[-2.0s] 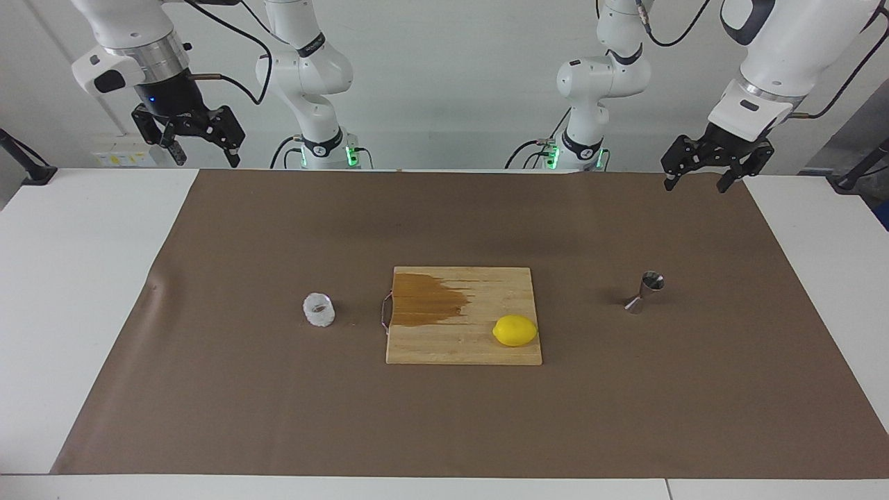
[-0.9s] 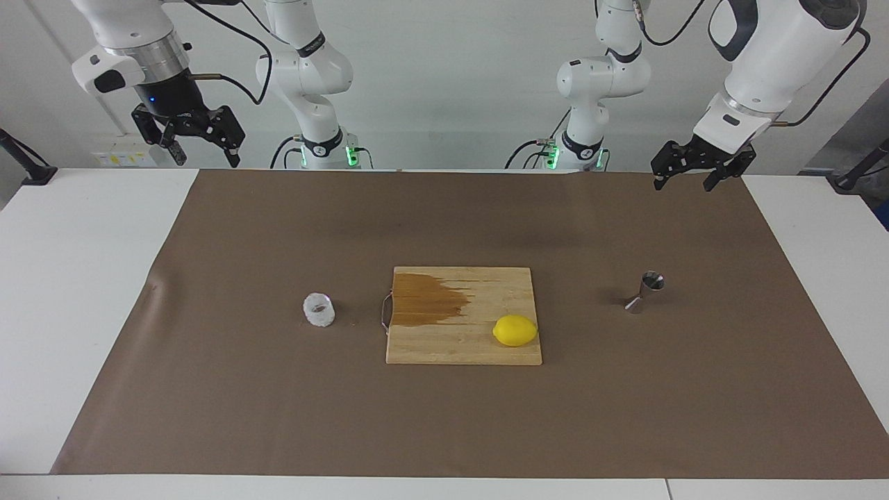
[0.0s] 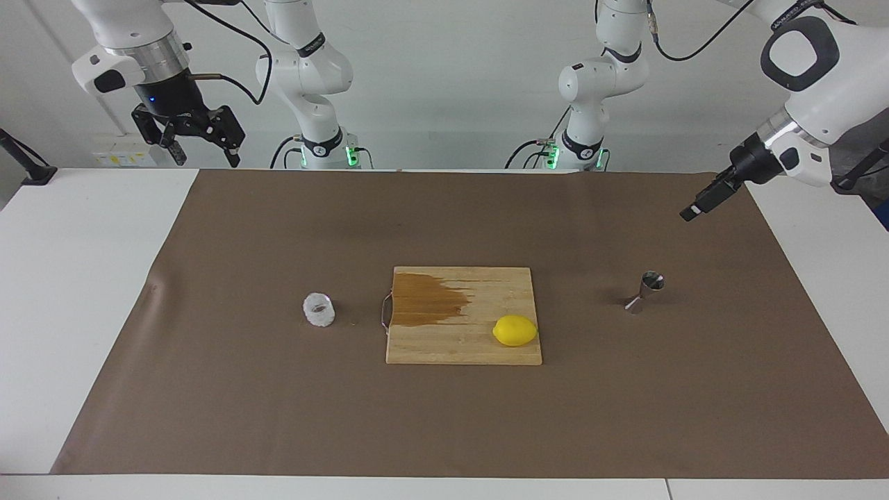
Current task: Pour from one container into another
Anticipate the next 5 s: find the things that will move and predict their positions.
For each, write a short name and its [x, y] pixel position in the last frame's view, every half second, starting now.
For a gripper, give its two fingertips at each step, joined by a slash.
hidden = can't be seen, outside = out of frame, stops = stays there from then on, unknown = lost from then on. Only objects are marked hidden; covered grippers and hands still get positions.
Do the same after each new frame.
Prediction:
metal jigger: [643, 292] [643, 292] [643, 292] [643, 292] [643, 292] [643, 292] [643, 292] [642, 292] [640, 293] [635, 291] [598, 283]
robot's left gripper: [687, 216]/[702, 199] [713, 253]/[696, 224] [704, 275]/[673, 244] [688, 282]/[656, 254] [670, 290]/[637, 263] [674, 292]/[640, 265] [668, 292]/[641, 271] [661, 290]/[643, 276] [660, 289]/[643, 276] [665, 284]/[647, 269] [604, 275]/[588, 257]

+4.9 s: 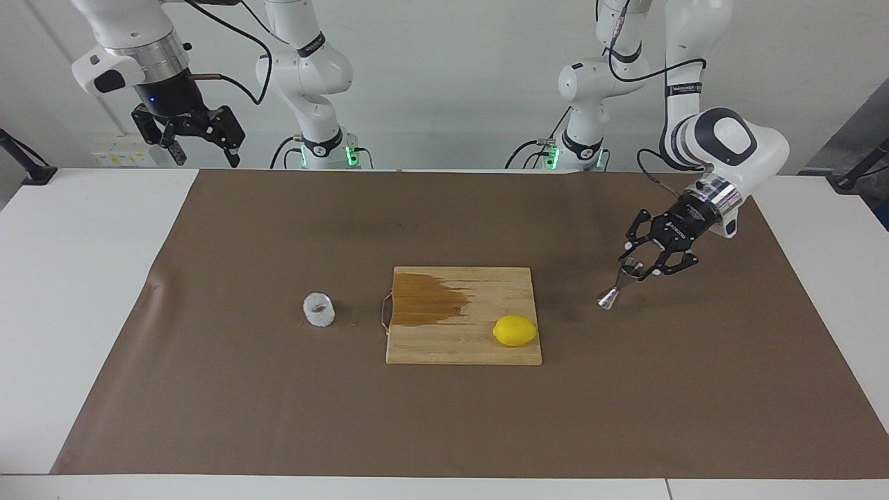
metal jigger: [618, 285] [549, 279] [487, 274] [455, 283] [431, 291] stops
robot's left gripper: [628, 277]/[611, 260] [549, 275]/[533, 257] [499, 268]/[481, 254] [453, 272]/[437, 258] [442, 289]/[426, 275] [440, 288]/[423, 274] [445, 290]/[422, 271] [452, 286]/[419, 259] [464, 294]/[433, 262] [475, 290]/[454, 254] [504, 278]/[498, 246]

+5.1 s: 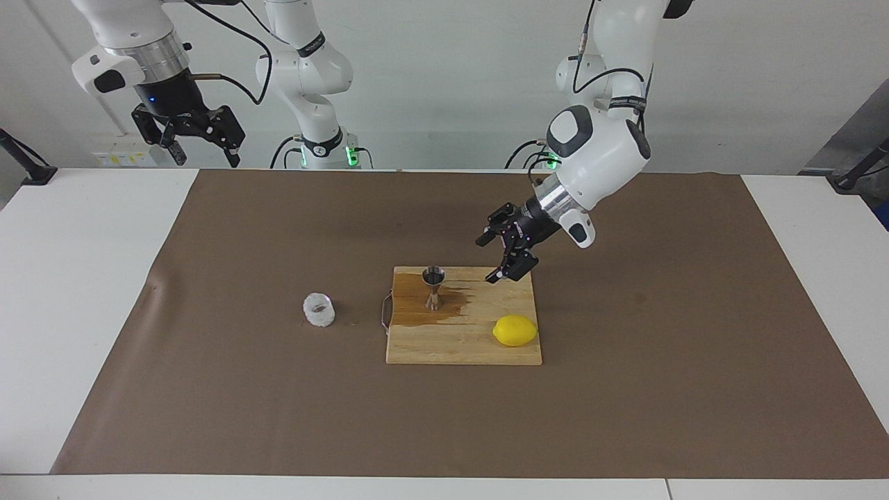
robot's left gripper: [515, 278]/[509, 246] [577, 261]/[587, 240] [619, 248]/[652, 239] [646, 222]/[691, 220] [656, 218]/[701, 217] [665, 204]/[712, 204] [661, 199]/[709, 200] [663, 179]/[712, 179] stops
robot's right gripper: [184, 161]/[234, 163] [184, 161]/[234, 163] [184, 161]/[234, 163] [186, 152]/[236, 154] [182, 176]/[234, 162] [199, 214]/[242, 192] [211, 242]/[249, 213] [245, 304]/[276, 271] [254, 318]/[284, 285] [258, 316]/[287, 281] [284, 324]/[307, 288]

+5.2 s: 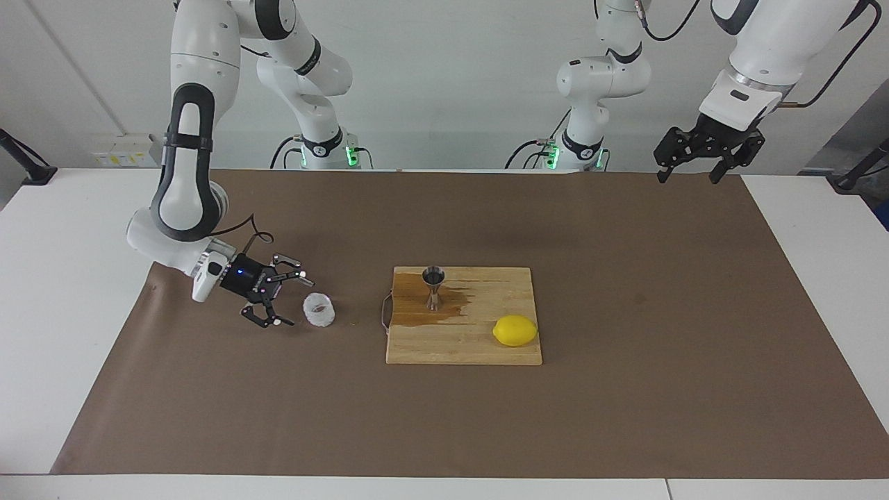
small translucent white cup: [318, 310] [318, 310] [318, 310] [318, 309] [318, 308] [330, 301] [360, 276] [396, 258] [411, 258] [416, 262] [416, 267]
robot's right gripper: [293, 325]/[312, 288] [306, 321]/[322, 284] [314, 325]/[328, 290] [322, 330]/[336, 297] [330, 323]/[336, 307] [353, 310]/[359, 296] [397, 272]/[402, 259] [406, 275]/[411, 264] [416, 280]/[419, 269] [417, 288]/[419, 278] [421, 290]/[421, 280]

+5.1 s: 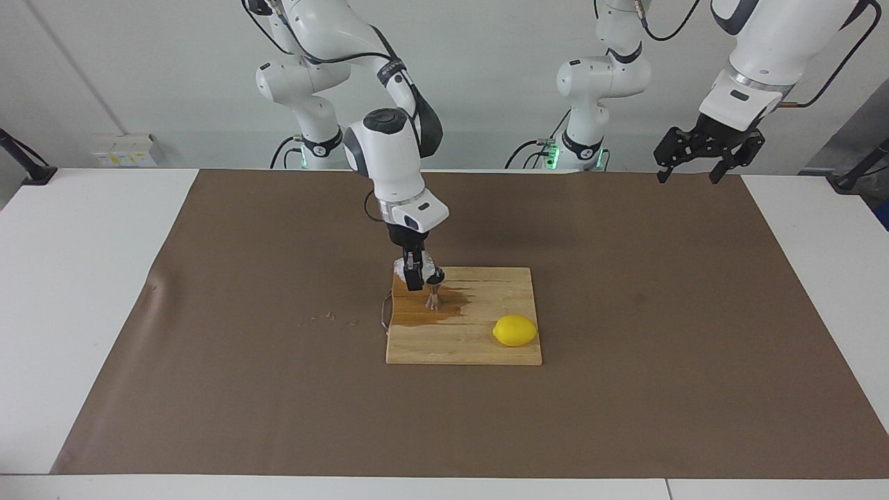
small translucent white cup: [415, 268] [415, 268] [415, 268] [416, 266] [418, 262] [401, 259] [326, 278] [298, 296] [291, 300] stops
robot's right gripper: [421, 290]/[421, 280] [421, 290]/[421, 280] [420, 290]/[420, 281] [421, 288]/[422, 278] [421, 281]/[424, 270] [383, 282]/[386, 269] [335, 296]/[339, 284] [311, 316]/[315, 305] [301, 320]/[310, 296] [287, 316]/[301, 282] [255, 280]/[278, 245]

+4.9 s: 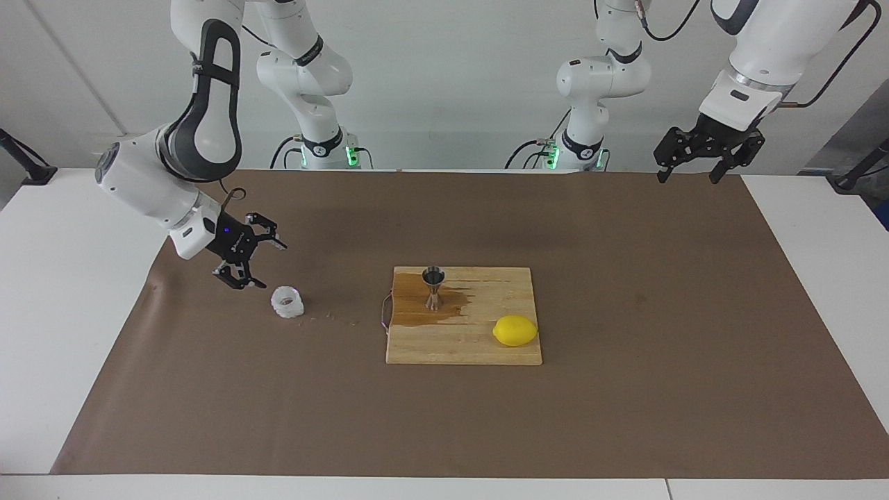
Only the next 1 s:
robot's right gripper: [267, 288]/[285, 253] [238, 265]/[270, 237] [238, 228]/[280, 218]

